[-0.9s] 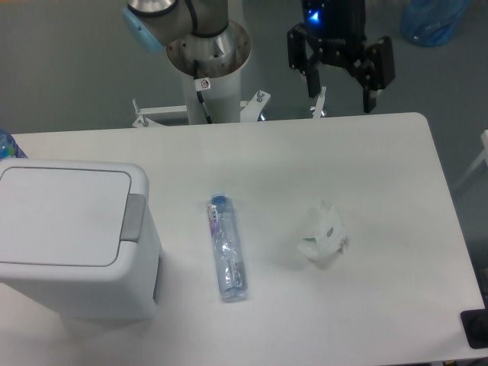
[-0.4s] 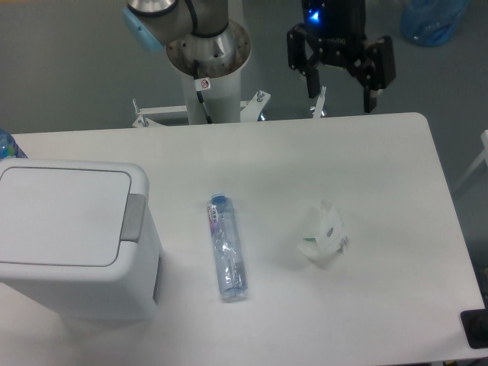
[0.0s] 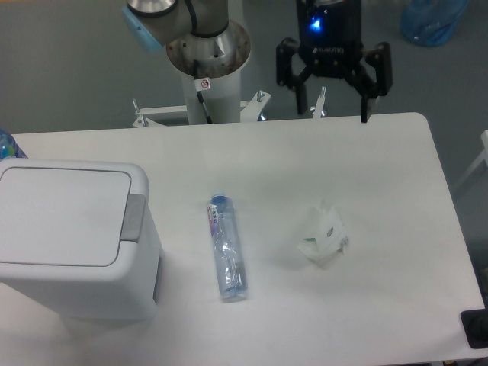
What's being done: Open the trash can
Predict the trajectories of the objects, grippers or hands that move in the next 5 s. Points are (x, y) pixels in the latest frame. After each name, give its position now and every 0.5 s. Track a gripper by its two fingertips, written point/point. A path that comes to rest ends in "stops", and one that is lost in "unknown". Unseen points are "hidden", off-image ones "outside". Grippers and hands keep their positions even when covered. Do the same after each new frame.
white trash can lid: (61, 217) (61, 217) (61, 217) (61, 217) (61, 217) (61, 217) (61, 217) (61, 217) (61, 217) (50, 206) (3, 191)
gripper: (354, 150)/(296, 139) (314, 188)/(251, 183) (241, 228)/(180, 220) (207, 242)/(147, 233) (193, 247)/(134, 238) (189, 251)/(130, 241) (187, 251)/(129, 241) (188, 253)/(130, 244) stops

